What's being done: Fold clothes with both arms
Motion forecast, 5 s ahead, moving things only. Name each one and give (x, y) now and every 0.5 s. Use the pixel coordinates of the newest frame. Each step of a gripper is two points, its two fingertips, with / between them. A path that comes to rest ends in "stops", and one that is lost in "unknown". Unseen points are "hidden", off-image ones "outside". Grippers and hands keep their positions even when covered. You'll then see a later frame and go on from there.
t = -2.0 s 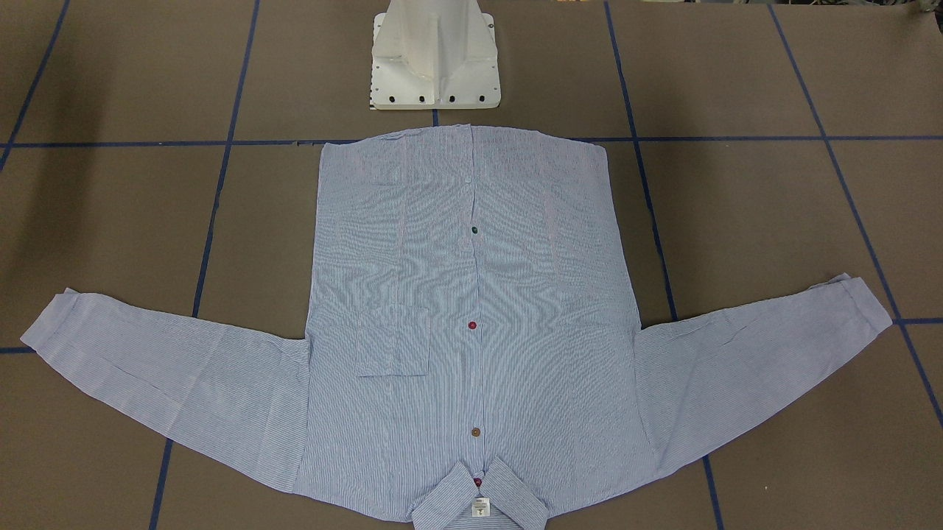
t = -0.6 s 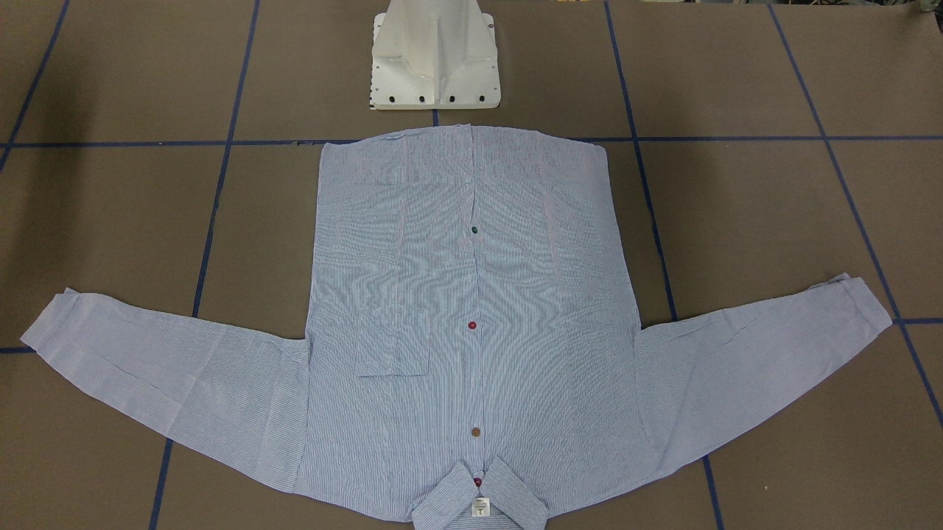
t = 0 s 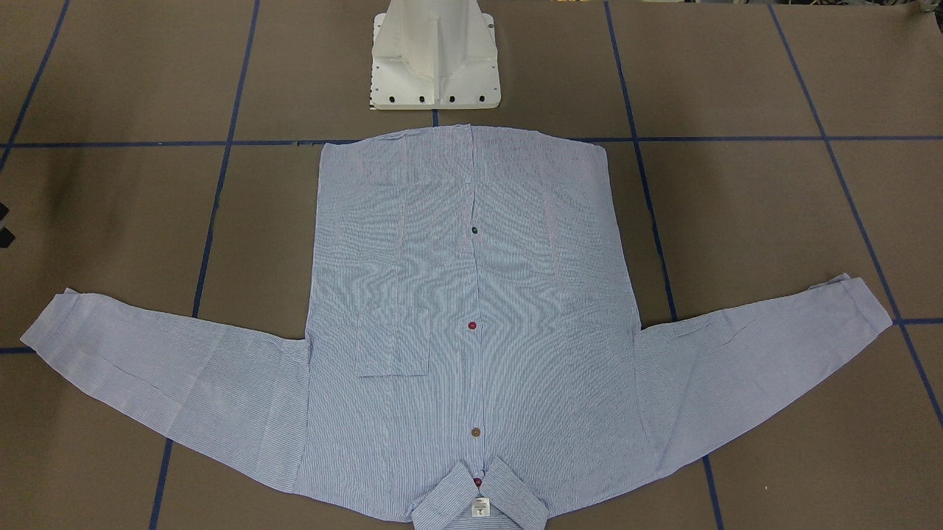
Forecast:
blue striped shirt: (469, 336) (469, 336) (469, 336) (469, 336) (469, 336) (469, 336) (469, 336) (487, 334) (505, 333) (511, 332) (513, 331)
robot's right gripper: (9, 245)/outside (72, 297)/(25, 295) (73, 305)/(37, 302) (79, 303)/(45, 300) (79, 303)/(56, 300) (75, 301)/(74, 301) (130, 315)/(129, 315) (277, 325)/(276, 324) (413, 349)/(412, 348) (508, 344)/(507, 343) (566, 320)/(556, 318)

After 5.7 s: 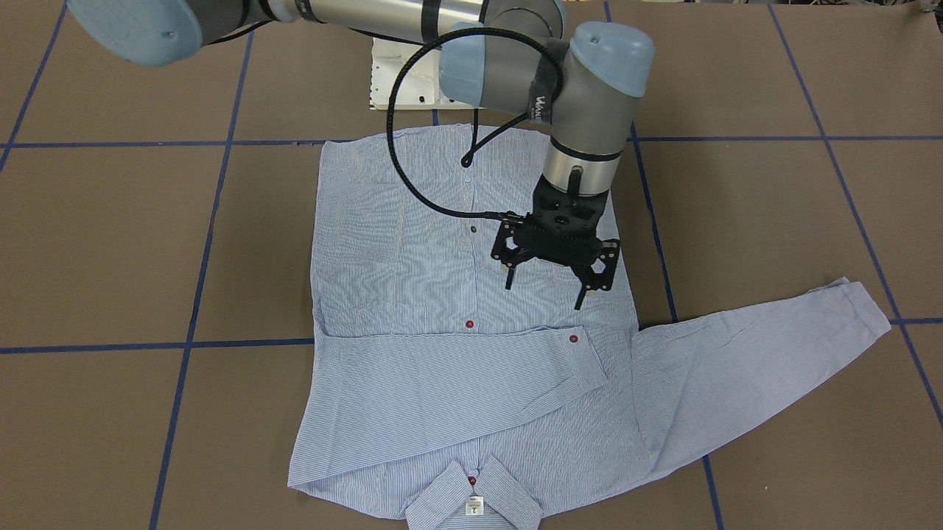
blue striped shirt: (516, 330) (516, 330) (516, 330) (516, 330) (516, 330) (516, 330) (516, 330) (515, 330) (514, 330) (507, 329) (494, 327)
robot's left gripper: outside outside outside/(917, 231) outside/(902, 254) (908, 286)/(853, 269) (874, 287)/(825, 275) (861, 290)/(830, 283) (845, 290)/(840, 289) (814, 286)/(813, 286) (771, 294)/(770, 294) (620, 296)/(618, 296)
robot's right gripper: (572, 307)/(509, 289) (405, 329)/(336, 314) (176, 294)/(98, 295) (0, 254)/outside outside stops

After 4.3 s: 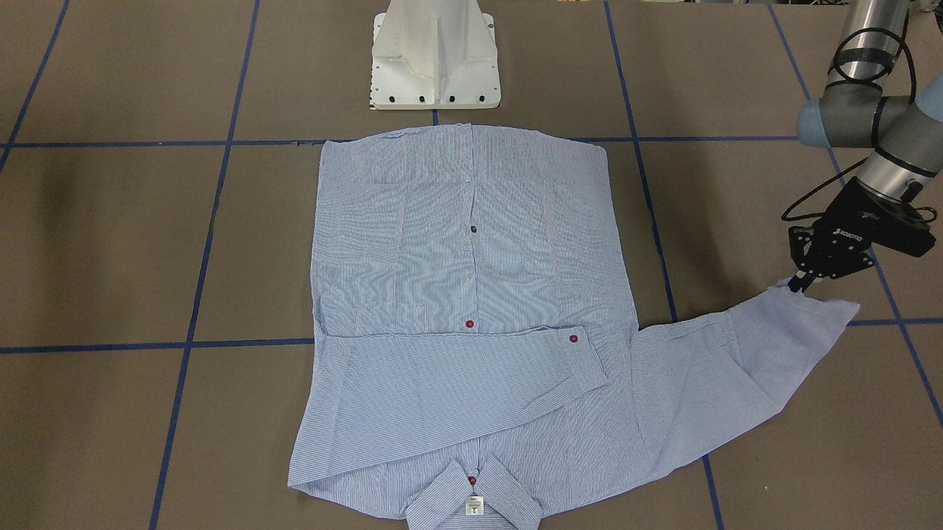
blue striped shirt: (513, 330) (500, 328) (486, 326) (473, 324) stops
robot's left gripper: (794, 291)/(793, 291) (706, 300)/(705, 300) (526, 284)/(525, 284) (426, 298)/(425, 298) (416, 297)/(389, 295) (435, 269)/(378, 252) (489, 221)/(435, 198) (571, 199)/(521, 178) (624, 182)/(577, 171) (617, 160)/(574, 154) (610, 157)/(575, 153)
robot's right gripper: outside outside outside outside outside outside (6, 184)/outside (167, 160)/(113, 158) (254, 144)/(205, 140) (274, 135)/(227, 131) (275, 135)/(227, 131)

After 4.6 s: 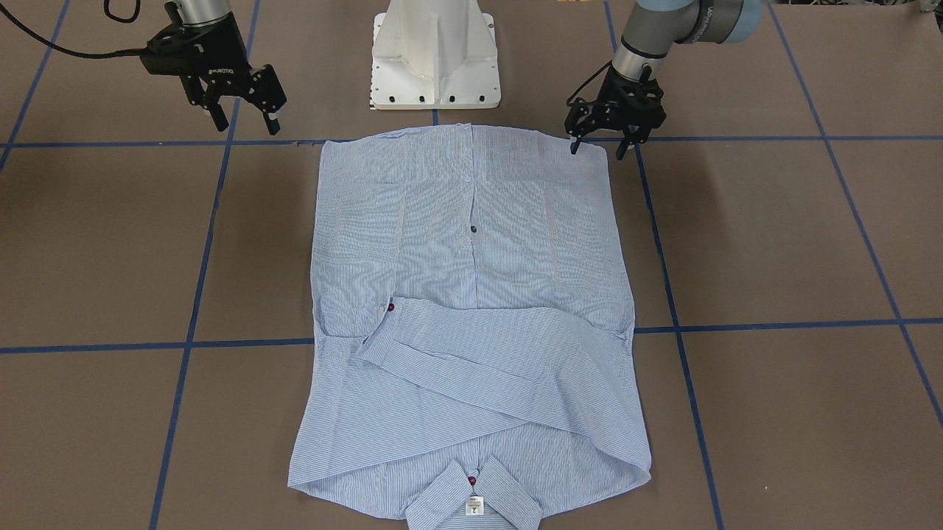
robot's left gripper: (616, 159)/(573, 153) (610, 158)/(576, 154) (609, 159)/(580, 157) (608, 160)/(584, 158) (594, 158)/(594, 158) (592, 157)/(591, 157) (588, 156)/(587, 156) stops
robot's right gripper: (275, 135)/(227, 131) (275, 135)/(227, 131) (275, 135)/(227, 131) (275, 134)/(227, 131) (275, 134)/(228, 131) (283, 129)/(236, 126) (304, 125)/(265, 122) (326, 142)/(301, 139) (333, 151)/(309, 148) (335, 148)/(316, 146) (334, 149)/(320, 147)

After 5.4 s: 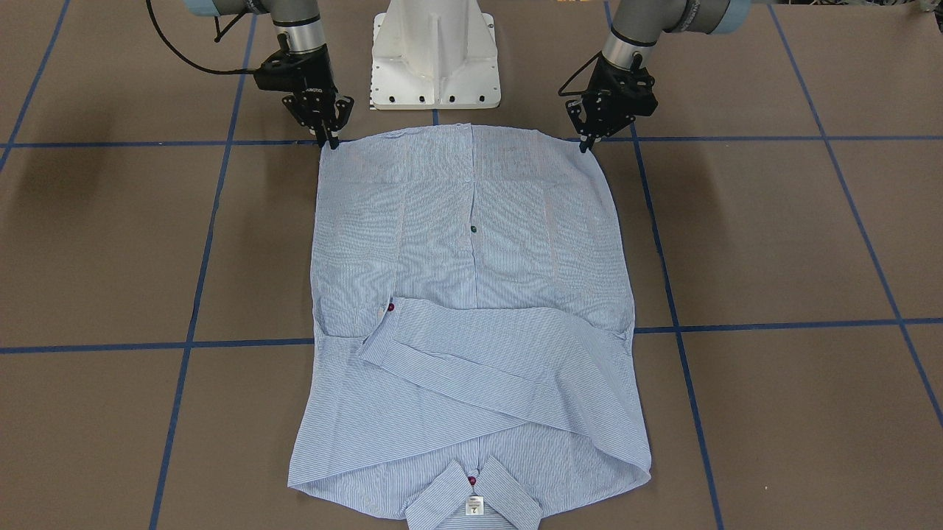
blue striped shirt: (471, 324) (468, 321) (461, 280) (451, 212) (453, 223) (458, 271) (458, 298) (456, 303) stops
robot's left gripper: (583, 152)/(583, 152) (578, 143)/(577, 143) (568, 91)/(568, 90) (576, 10)/(575, 10) (568, 95)/(567, 95) (606, 229)/(605, 229) (598, 308)/(597, 308) (608, 329)/(608, 329) (612, 344)/(611, 344) (641, 344)/(606, 331) (661, 267)/(609, 245)
robot's right gripper: (334, 150)/(327, 149) (329, 147)/(329, 147) (300, 87)/(299, 87) (276, 35)/(275, 35) (289, 102)/(289, 102) (277, 225)/(276, 225) (295, 331)/(294, 330) (287, 370)/(286, 370) (279, 384)/(278, 383) (298, 380)/(271, 373) (291, 358)/(233, 348)

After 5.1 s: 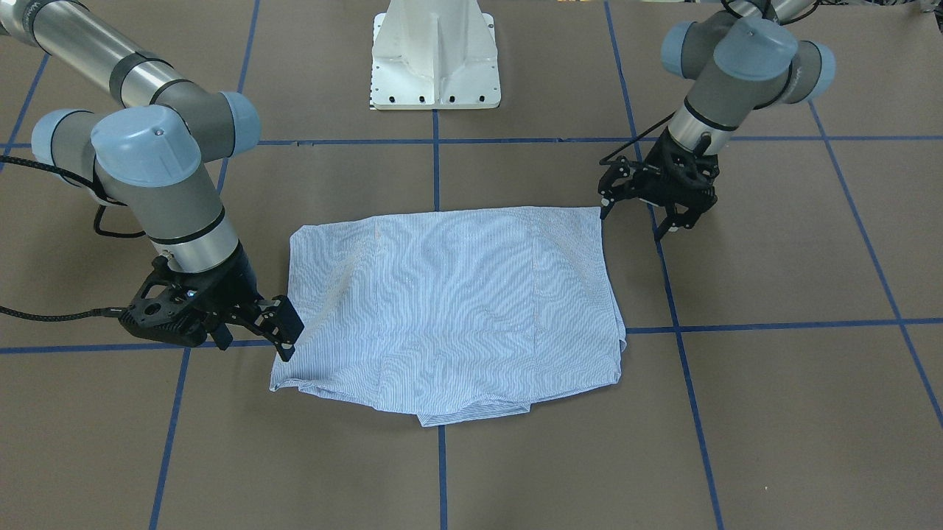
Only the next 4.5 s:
blue striped shirt: (454, 308) (454, 308) (454, 308) (454, 308) (454, 308) (462, 312) (481, 323) (488, 347) (490, 369) (493, 373)
robot's left gripper: (654, 243)/(605, 223) (622, 210)/(580, 197) (608, 212)/(581, 204) (602, 219)/(578, 212) (598, 218)/(582, 214) (592, 214)/(592, 214) (641, 257)/(640, 257) (684, 375)/(683, 375) (655, 465)/(654, 465) (670, 457)/(634, 448)
robot's right gripper: (288, 357)/(231, 347) (285, 357)/(228, 347) (285, 357)/(227, 347) (284, 357)/(226, 347) (284, 357)/(226, 347) (283, 357)/(226, 347) (283, 357)/(226, 347) (285, 357)/(228, 347) (295, 354)/(237, 344) (339, 332)/(290, 317)

